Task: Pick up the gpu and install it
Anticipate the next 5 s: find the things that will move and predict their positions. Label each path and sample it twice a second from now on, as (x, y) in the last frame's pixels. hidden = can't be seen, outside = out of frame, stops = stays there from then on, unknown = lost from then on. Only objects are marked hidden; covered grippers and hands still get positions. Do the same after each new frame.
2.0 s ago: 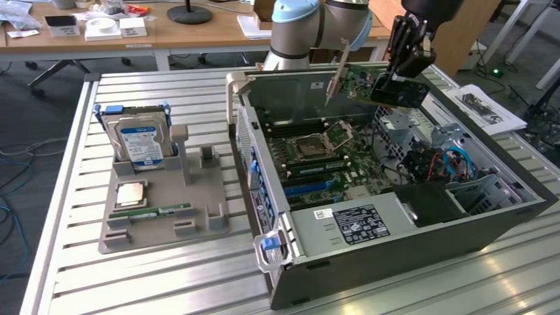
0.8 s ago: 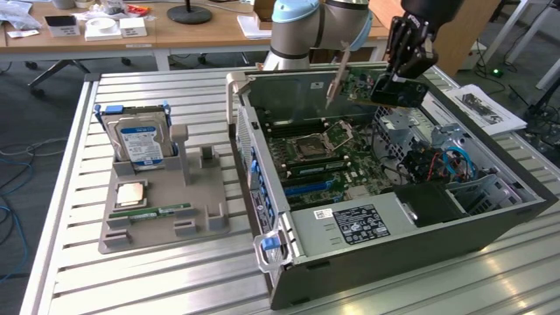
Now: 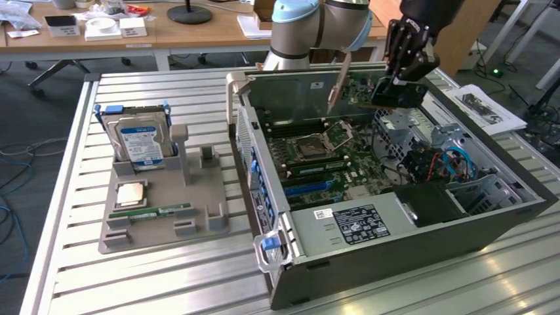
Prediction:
green graphics card: (377, 88) (377, 89) (376, 90) (376, 90) (375, 91) (374, 91) (372, 92) (370, 92) stops

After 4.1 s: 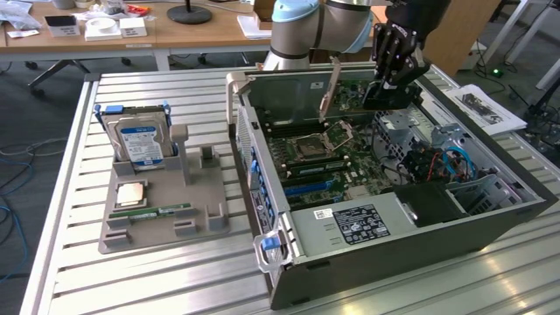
green graphics card: (368, 94) (368, 94) (367, 95) (366, 96) (366, 97) (365, 98) (364, 99) (363, 101) stops

